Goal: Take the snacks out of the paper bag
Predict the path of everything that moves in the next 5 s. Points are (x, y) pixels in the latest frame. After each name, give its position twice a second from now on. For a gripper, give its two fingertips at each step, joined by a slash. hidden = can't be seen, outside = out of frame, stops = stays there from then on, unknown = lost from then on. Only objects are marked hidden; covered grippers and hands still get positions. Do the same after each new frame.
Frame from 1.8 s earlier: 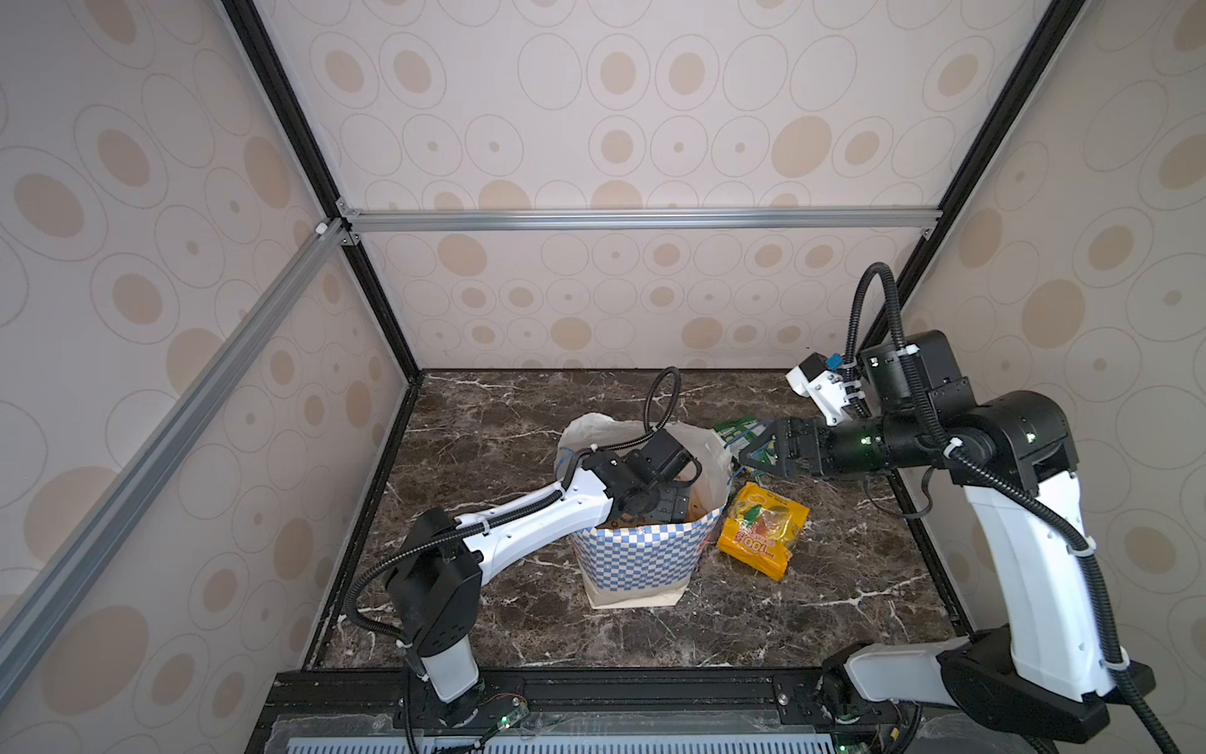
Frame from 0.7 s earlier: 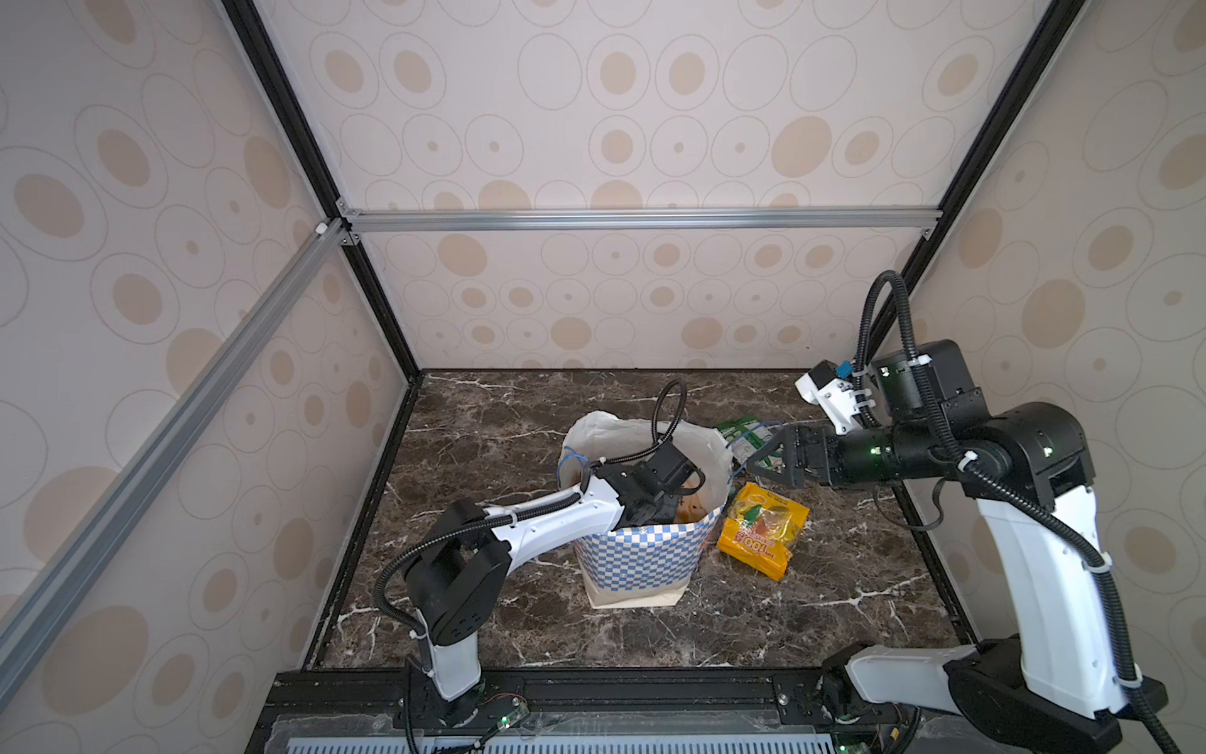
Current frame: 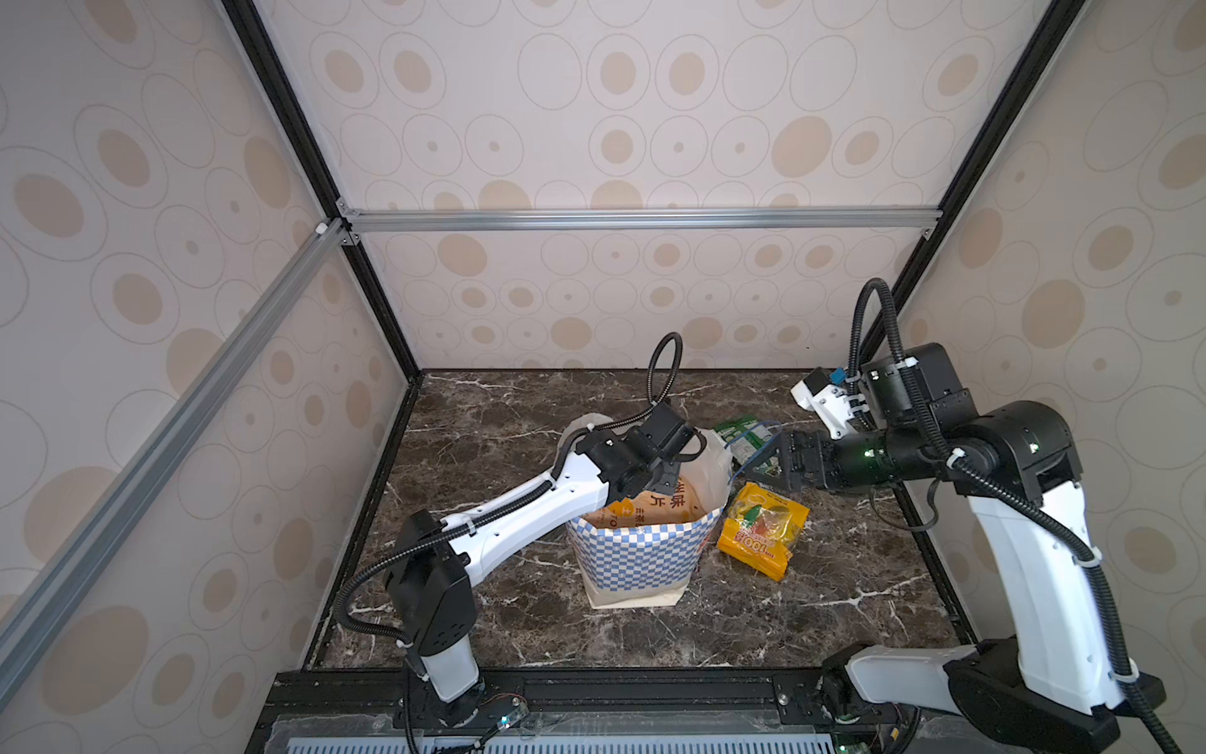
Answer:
peach-colored chip bag: (641, 503) (637, 501) (635, 500) (635, 501) (632, 500) (629, 498) (625, 483) (626, 448) (681, 388) (789, 338) (812, 419)
robot's left gripper: (656, 466)/(656, 466) (634, 443)/(653, 445) (548, 428)/(584, 421) (533, 445)/(587, 434) (538, 448)/(592, 440) (534, 454)/(588, 446) (533, 454)/(587, 446) (534, 453)/(588, 445) (548, 422)/(600, 414) (635, 390)/(687, 389) (681, 443)/(740, 462)
robot's right gripper: (747, 472)/(790, 478) (725, 471)/(764, 471) (642, 491)/(682, 476) (632, 508)/(673, 487) (624, 503)/(657, 489) (639, 491)/(643, 489) (636, 478)/(637, 477) (642, 452)/(643, 452) (668, 382)/(669, 382) (825, 337)/(826, 337) (823, 439)/(823, 440)

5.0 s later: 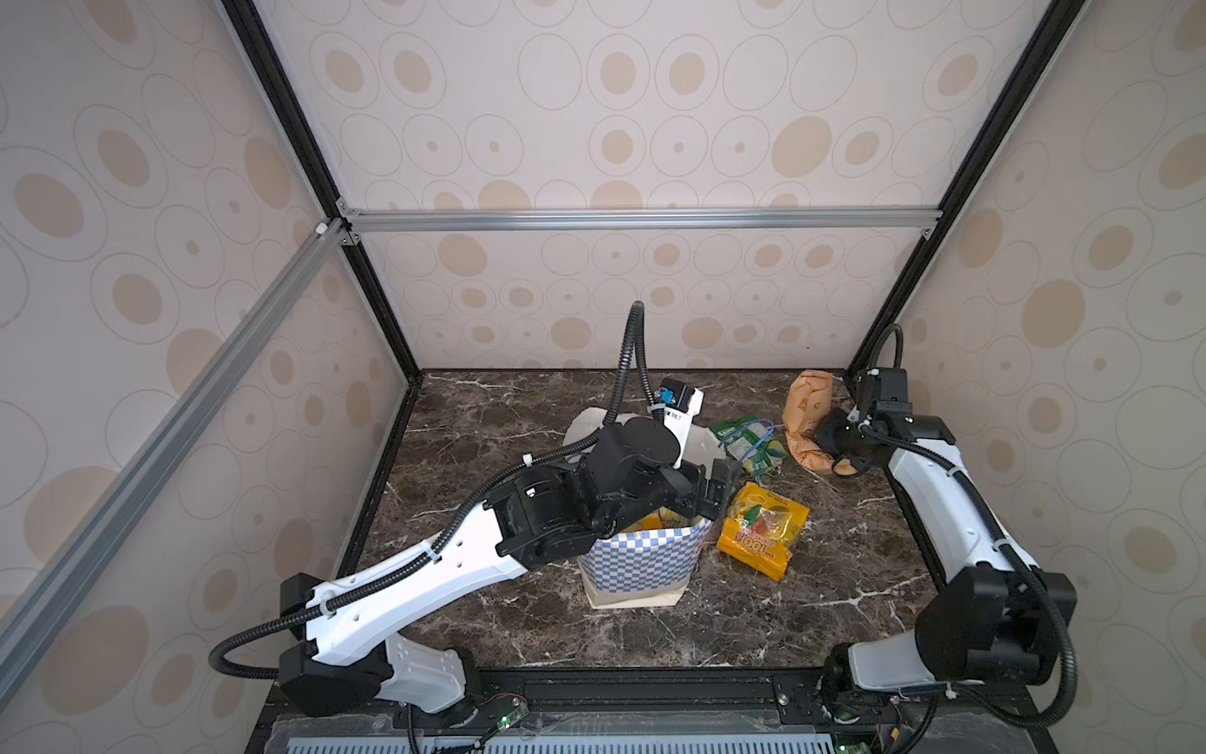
peach-colored chip bag: (812, 424) (787, 452) (786, 462) stops
robot's left gripper: (679, 446)/(738, 466) (645, 463)/(703, 482) (642, 453)/(700, 468) (637, 429)/(688, 432) (627, 481)/(669, 485) (626, 510)/(670, 516) (624, 515)/(669, 521) (641, 515)/(669, 518) (656, 514)/(661, 514) (647, 509)/(653, 511) (635, 491)/(641, 492)
robot's right gripper: (823, 441)/(823, 441) (795, 468)/(800, 471) (808, 416)/(832, 435) (800, 393)/(828, 416) (801, 402)/(819, 420) (780, 436)/(808, 451) (773, 446)/(802, 461) (769, 451)/(800, 466) stops

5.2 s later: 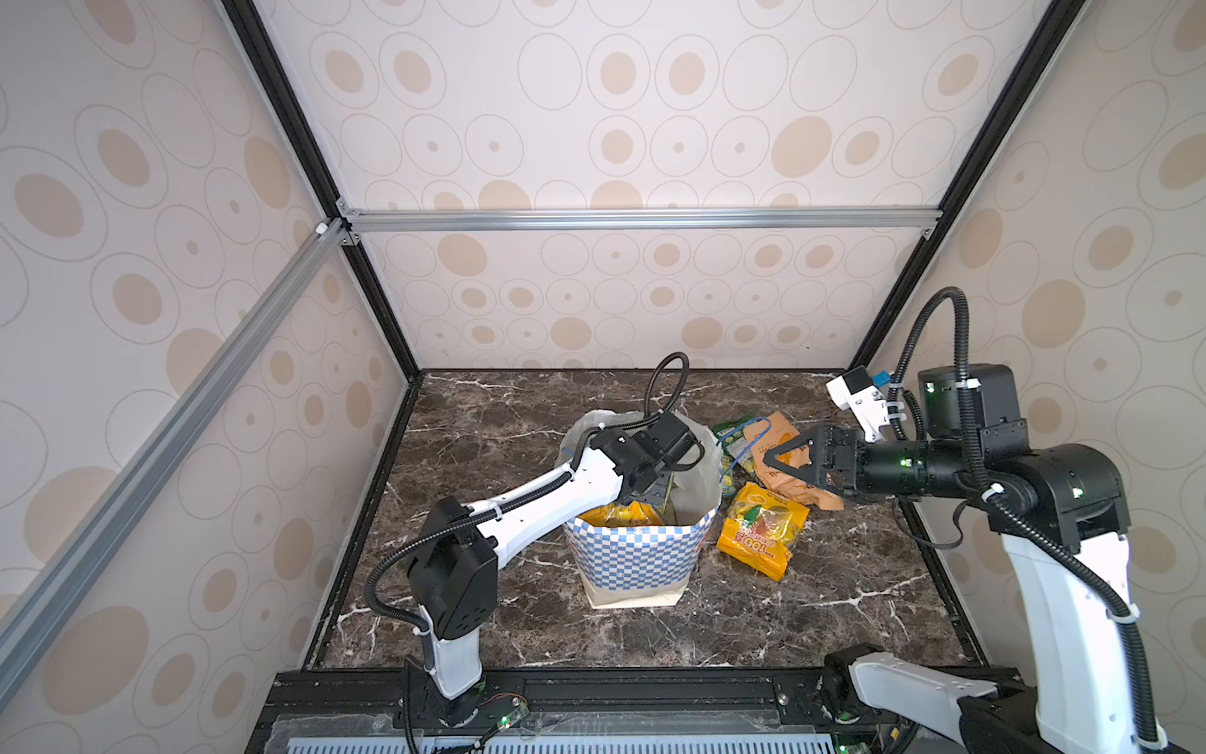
green and yellow candy packet: (654, 490) (661, 464) (668, 415) (548, 413) (513, 505) (516, 510) (513, 512) (511, 513) (511, 513) hidden (511, 513)
robot's left gripper: (636, 482)/(642, 483) (643, 459)/(649, 459) (645, 425)/(652, 425) (513, 375)/(520, 373) (501, 517)/(505, 514) (504, 519)/(522, 504) (482, 421)/(512, 397) (601, 361)/(643, 345) (654, 457)/(702, 458) (622, 522)/(667, 529) (612, 527)/(655, 534)

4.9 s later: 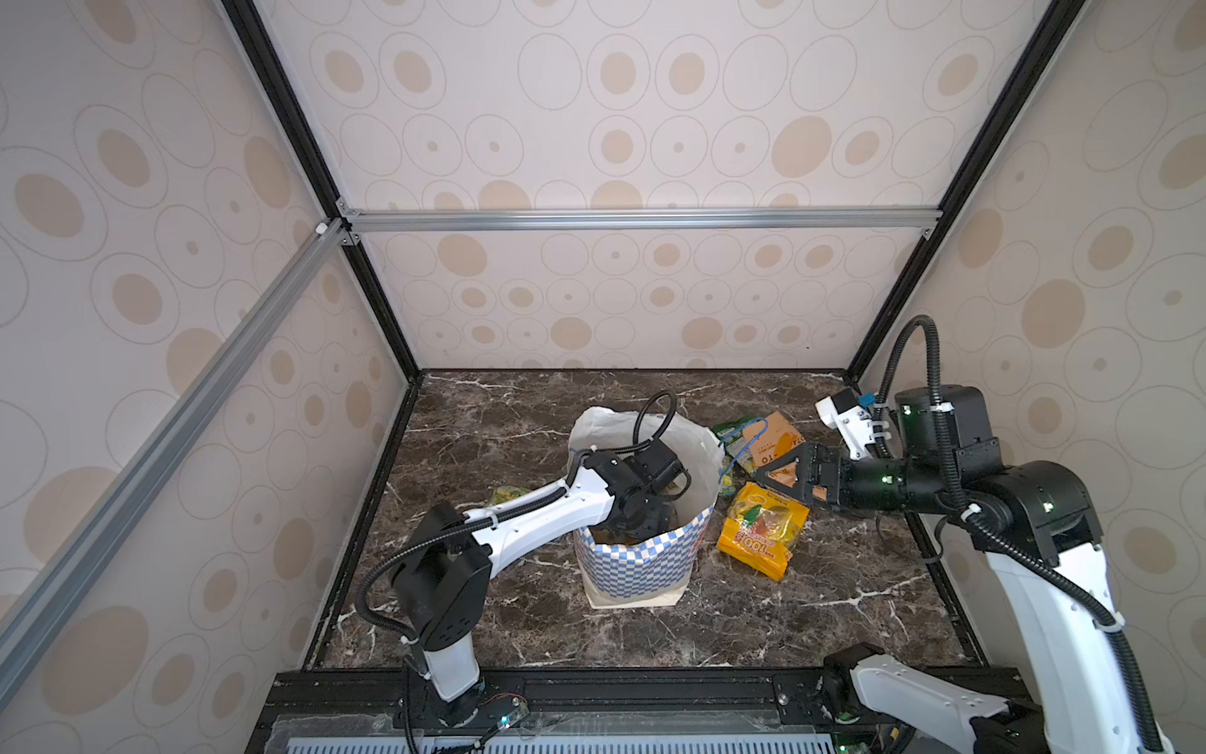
robot's left gripper: (614, 525)/(658, 531) (617, 535)/(649, 542) (630, 537)/(630, 537) (641, 493)/(641, 493) (636, 471)/(660, 475) (610, 543)/(661, 554) (619, 563)/(659, 571) (631, 560)/(640, 562) (631, 544)/(634, 544) (642, 501)/(644, 501) (632, 490)/(658, 494)

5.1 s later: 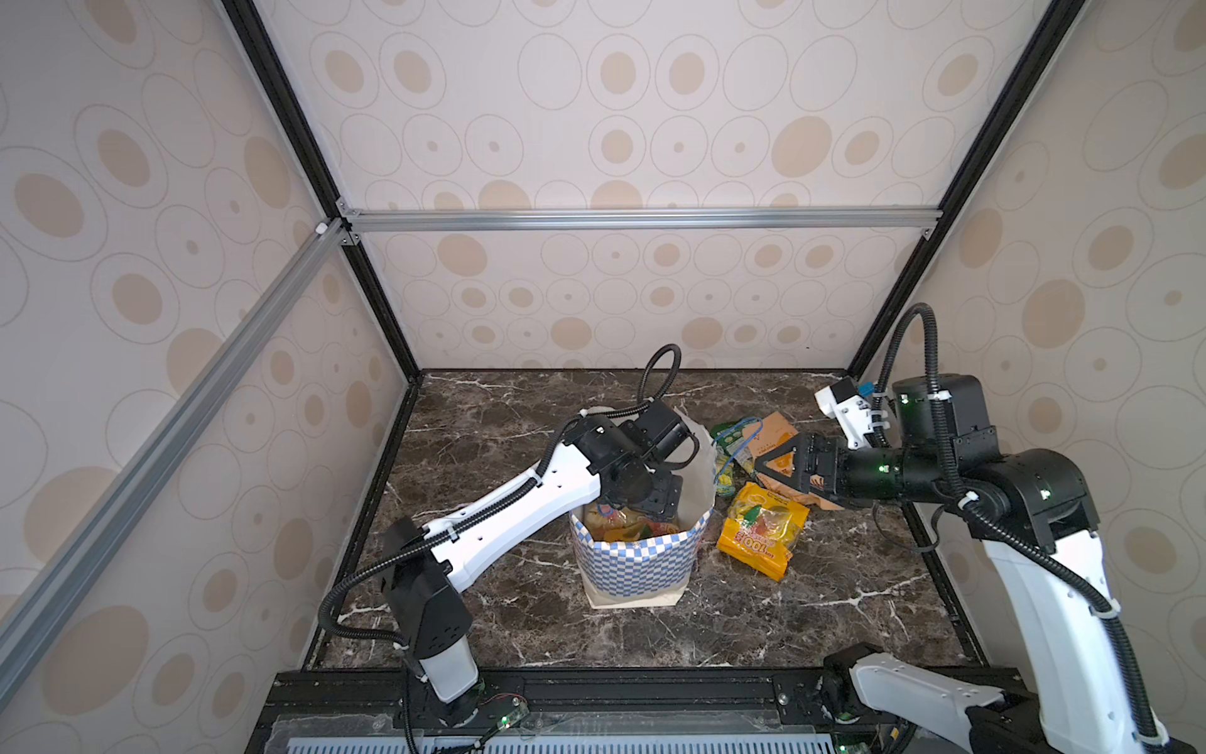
bright orange snack pouch: (637, 532) (639, 537) (644, 537) (644, 537) (642, 527) (641, 513) (649, 484) (647, 411) (514, 383) (514, 444) (525, 459)
robot's left gripper: (624, 498)/(670, 505) (620, 547)/(667, 556) (630, 554)/(656, 558) (635, 553)/(652, 556) (628, 536)/(644, 539) (630, 499)/(644, 502) (637, 464)/(650, 464) (640, 398)/(654, 397) (478, 365)/(488, 359) (505, 453)/(511, 447) (507, 444)/(520, 431)

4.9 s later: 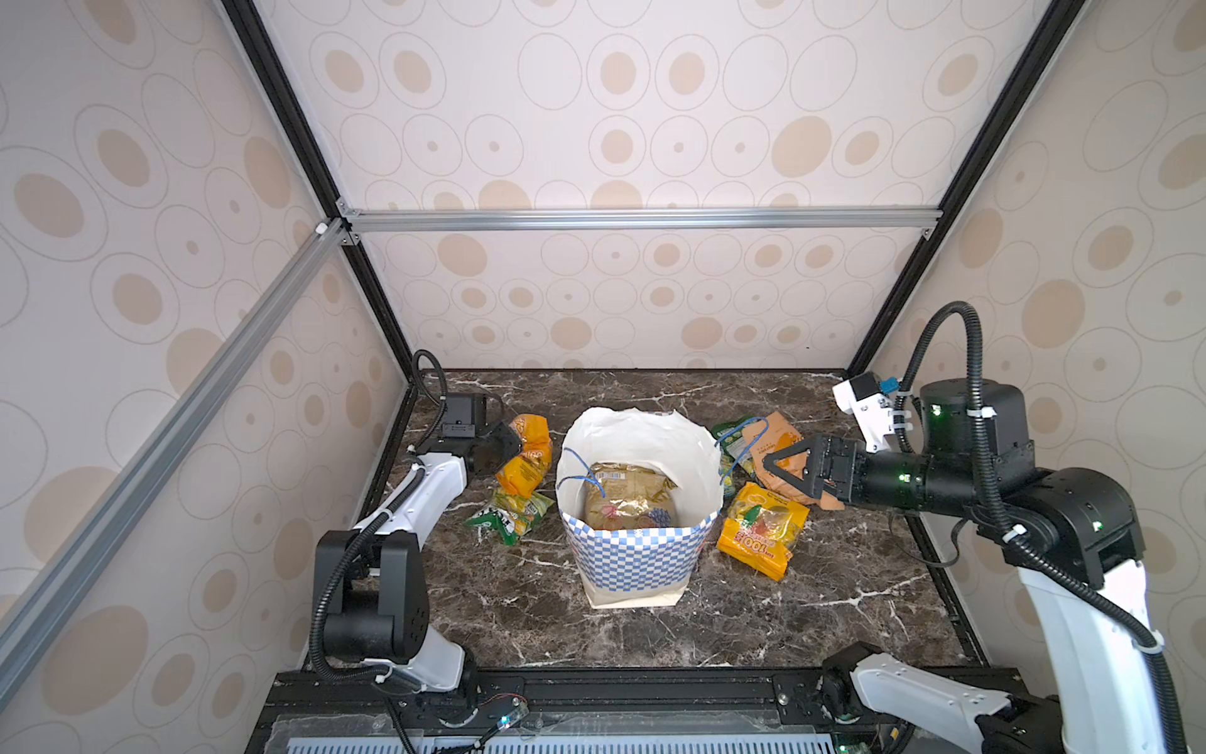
gold foil snack bag: (627, 498) (627, 498) (627, 498) (627, 498) (627, 501) (627, 503) (626, 502) (627, 501) (629, 500) (628, 489) (630, 470)
robot's left gripper: (509, 450)/(519, 440) (499, 392)/(521, 376) (590, 430)/(636, 425) (523, 466)/(581, 457) (526, 481)/(585, 474) (543, 477)/(601, 473) stops
robot's right gripper: (765, 461)/(801, 473) (745, 455)/(782, 467) (649, 474)/(693, 465) (621, 496)/(663, 478) (616, 534)/(655, 512) (611, 538)/(651, 517) (615, 535)/(628, 529) (617, 526)/(621, 524) (625, 525)/(629, 523) (624, 504)/(629, 502) (629, 469)/(634, 467)

